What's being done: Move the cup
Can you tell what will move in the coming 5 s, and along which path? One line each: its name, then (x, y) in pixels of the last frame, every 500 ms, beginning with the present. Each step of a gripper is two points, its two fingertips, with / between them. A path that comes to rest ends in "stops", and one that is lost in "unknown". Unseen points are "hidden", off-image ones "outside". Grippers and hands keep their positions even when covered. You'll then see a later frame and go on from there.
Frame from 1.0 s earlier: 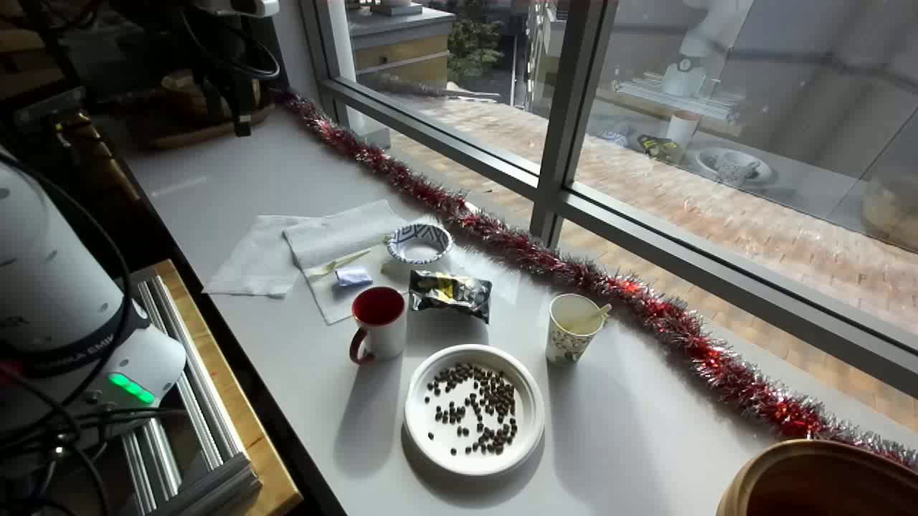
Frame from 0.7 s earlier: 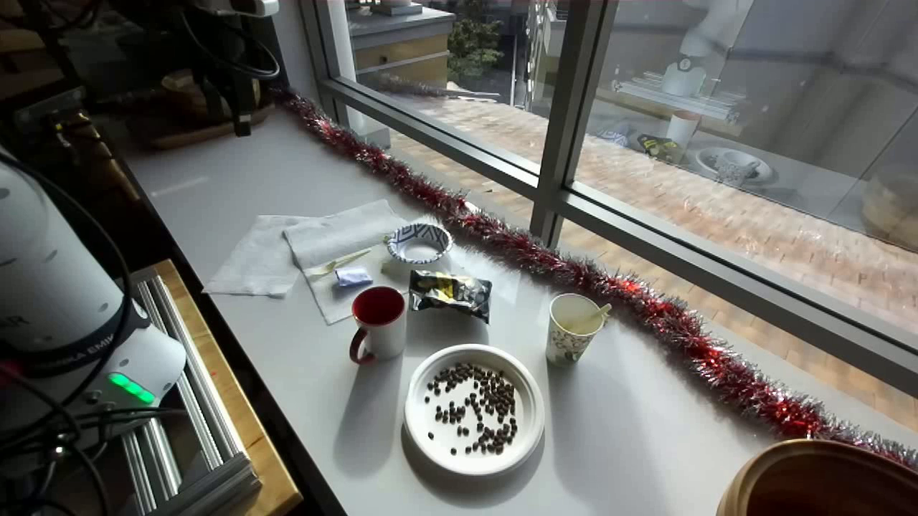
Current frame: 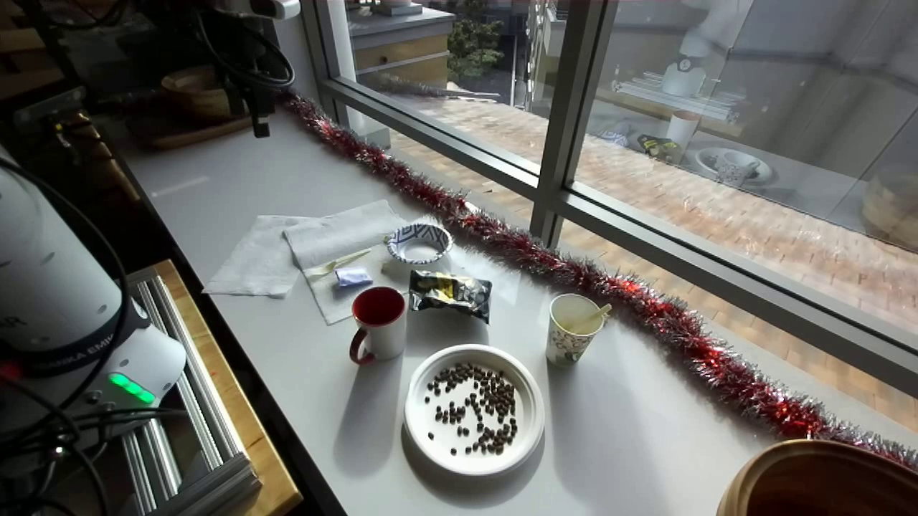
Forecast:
gripper: (263, 135)/(242, 115) (345, 143)/(323, 116) (430, 154)/(407, 124) (496, 203)/(477, 167) (544, 263)/(528, 222) (567, 320)/(561, 275) (570, 319)/(564, 274) (559, 339)/(554, 296) (578, 351)/(573, 307) (582, 354)/(579, 329) (580, 346)/(580, 343)

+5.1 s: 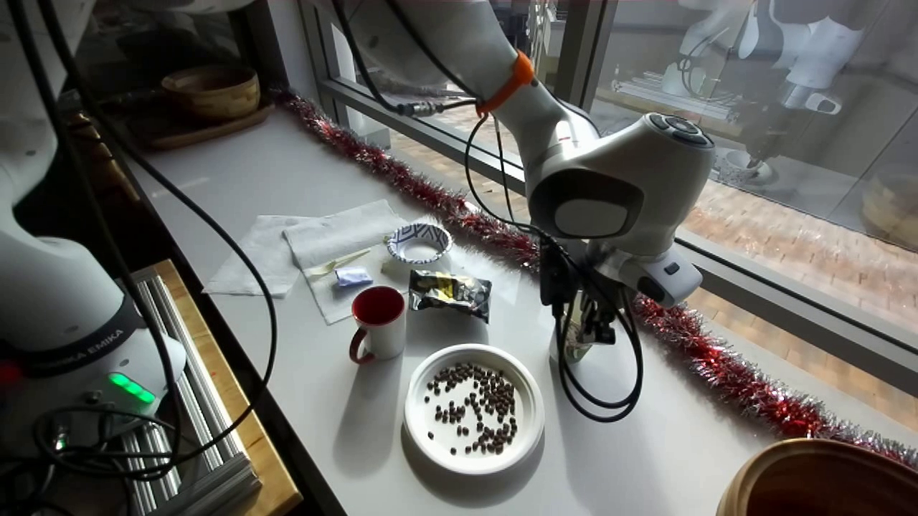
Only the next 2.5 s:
patterned paper cup: (578, 328) (609, 333) (630, 348) (639, 365) (643, 383) (637, 384)
gripper: (583, 344)/(583, 342) (613, 347)/(612, 345) (637, 365)/(637, 363) (641, 395)/(641, 393) (646, 406)/(646, 391) (663, 393)/(655, 346)

